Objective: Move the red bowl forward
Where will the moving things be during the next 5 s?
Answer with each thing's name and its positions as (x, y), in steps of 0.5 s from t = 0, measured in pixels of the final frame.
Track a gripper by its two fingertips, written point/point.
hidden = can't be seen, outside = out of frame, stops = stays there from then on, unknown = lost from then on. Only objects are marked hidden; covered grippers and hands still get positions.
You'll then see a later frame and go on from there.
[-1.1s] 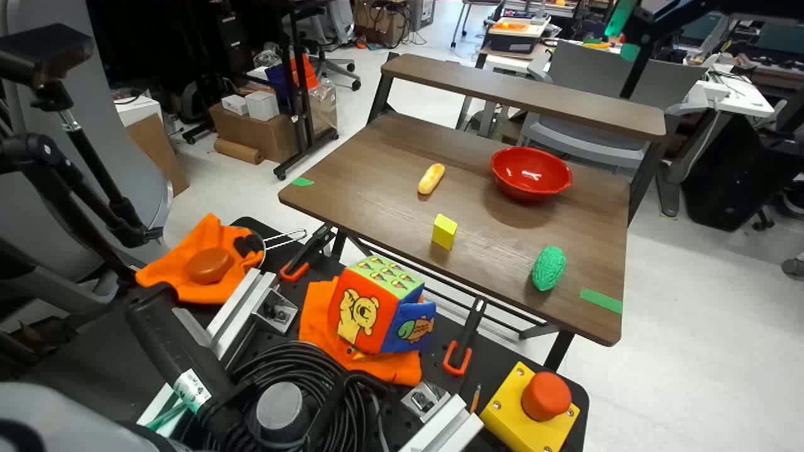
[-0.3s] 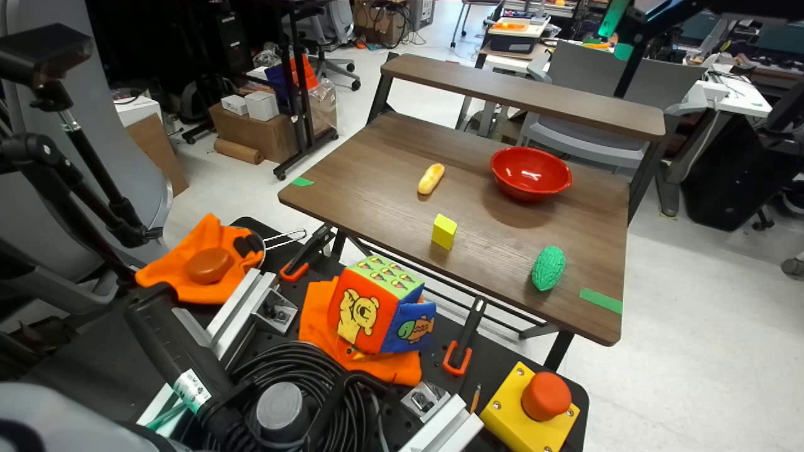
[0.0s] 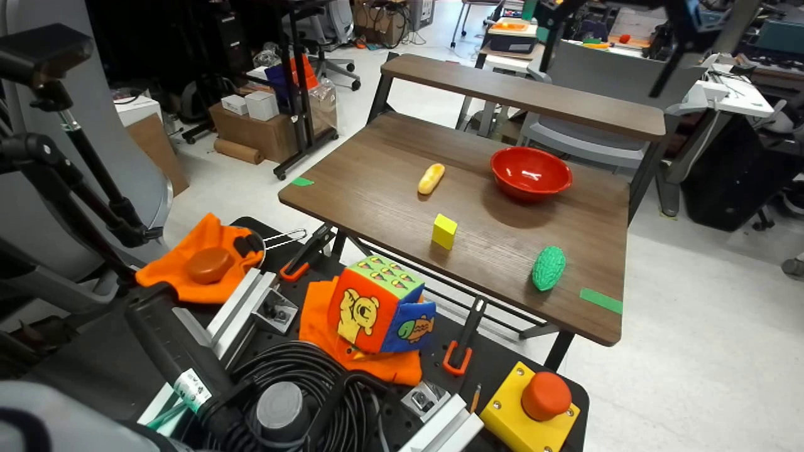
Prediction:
red bowl: (531, 173) (531, 173) (531, 173) (531, 173) (531, 173) (534, 175) (534, 174) (513, 152) (492, 131) (422, 147) (371, 164)
gripper: (652, 92)/(552, 71) (572, 95)/(508, 81) (559, 132)/(509, 121) (530, 156)/(486, 145) (517, 176)/(476, 166) (505, 186)/(485, 181) (502, 176)/(498, 175) (506, 153)/(502, 153) (458, 138)/(455, 138) (389, 155)/(386, 156) (335, 189)/(333, 192)

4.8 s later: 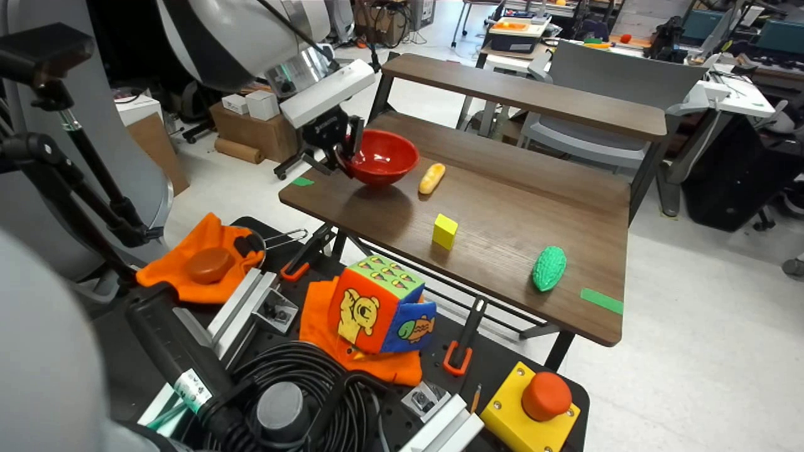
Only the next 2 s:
red bowl: (379, 157) (358, 174) stops
gripper: (355, 173)/(352, 176) (329, 196)/(326, 199) (340, 185)/(325, 206) (345, 176)/(306, 210) (367, 167)/(317, 196)

